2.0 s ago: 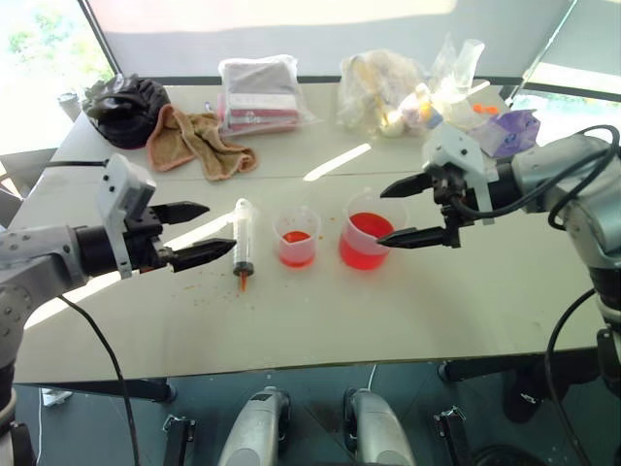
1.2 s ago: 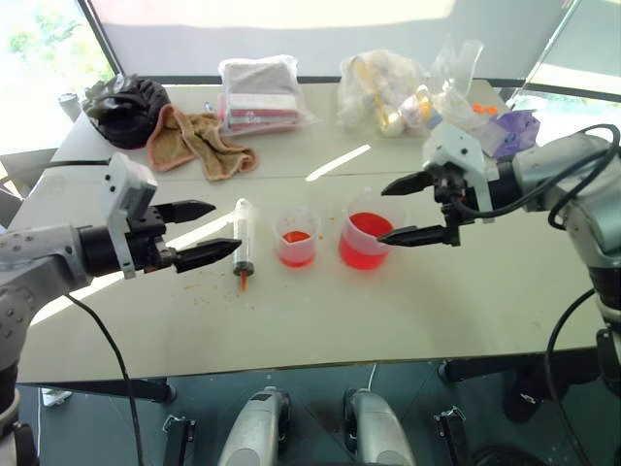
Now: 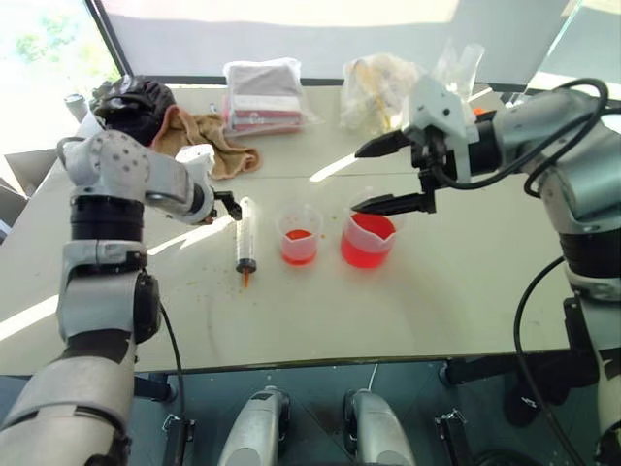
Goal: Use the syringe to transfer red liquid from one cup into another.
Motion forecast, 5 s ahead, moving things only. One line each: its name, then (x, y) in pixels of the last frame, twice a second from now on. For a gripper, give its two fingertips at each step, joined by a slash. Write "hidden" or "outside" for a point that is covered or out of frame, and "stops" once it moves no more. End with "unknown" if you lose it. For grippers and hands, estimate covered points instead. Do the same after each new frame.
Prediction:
clear syringe with orange tip: (244, 240) (244, 240) (229, 218) (214, 196) (323, 45) (422, 98) (409, 157) (393, 181) (388, 189) stops
left gripper: (202, 210)/(240, 217) (219, 224)/(263, 225) (211, 208)/(247, 207) (202, 191)/(231, 188) (320, 0)/(347, 0) (428, 66)/(455, 79) (411, 133)/(435, 154) (392, 166)/(416, 186) (385, 177)/(408, 196) stops
right gripper: (354, 155)/(350, 209) (355, 158)/(351, 209) (360, 155)/(354, 206) (366, 152)/(356, 203) (400, 150)/(380, 195) (438, 130)/(409, 167) (458, 102)/(421, 130) (438, 119)/(399, 143) (413, 136)/(400, 144) (405, 136)/(398, 140) (406, 132)/(399, 136)

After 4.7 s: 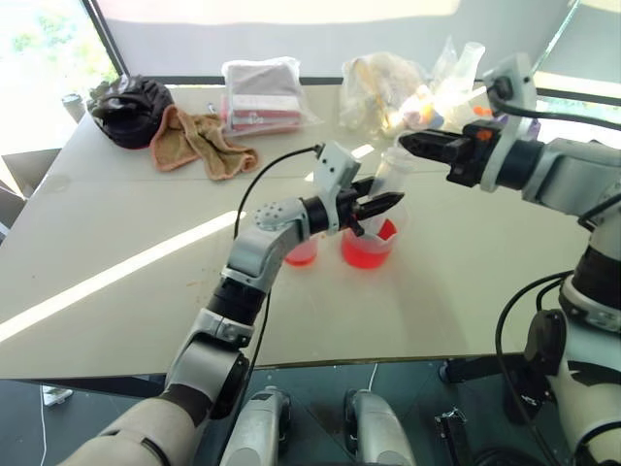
clear syringe with orange tip: (386, 187) (388, 183) (390, 179) (388, 168) (376, 137) (315, 87) (311, 122) (307, 156) (305, 167) (304, 175) (302, 180)
left gripper: (381, 176)/(405, 194) (381, 176)/(404, 194) (380, 176)/(404, 194) (381, 162)/(404, 180) (371, 127)/(397, 141) (309, 79)/(341, 89) (305, 112)/(334, 125) (301, 145)/(327, 160) (298, 154)/(324, 170) (298, 159)/(323, 175) (297, 162)/(322, 179)
right gripper: (405, 136)/(398, 140) (406, 129)/(400, 133) (408, 122)/(402, 126) (422, 106)/(416, 109) (438, 88)/(432, 90) (416, 100)/(410, 103) (364, 97)/(358, 100) (312, 95)/(306, 98) (301, 98)/(295, 101) (298, 111)/(292, 114) (291, 127)/(284, 131)

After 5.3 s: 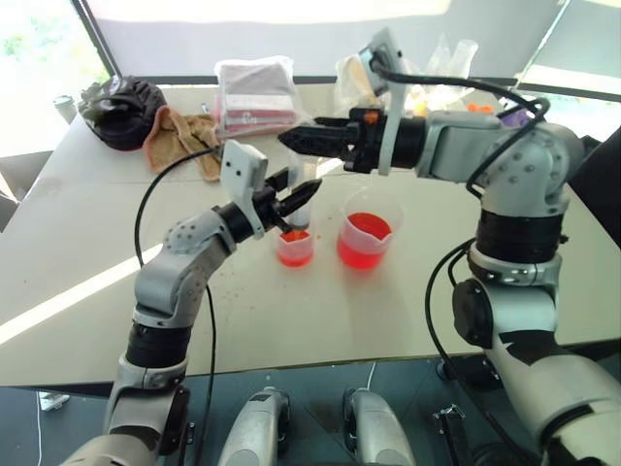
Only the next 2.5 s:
clear syringe with orange tip: (302, 182) (303, 162) (229, 89) (227, 202) (239, 240) (251, 247)
left gripper: (297, 164)/(322, 181) (296, 147)/(323, 161) (213, 66)/(243, 59) (218, 184)/(243, 189) (219, 208)/(245, 216) (213, 196)/(241, 204)
right gripper: (285, 133)/(278, 138) (347, 107)/(341, 111) (387, 115)/(381, 117) (368, 196)/(370, 233) (362, 213)/(364, 258) (361, 211)/(361, 255)

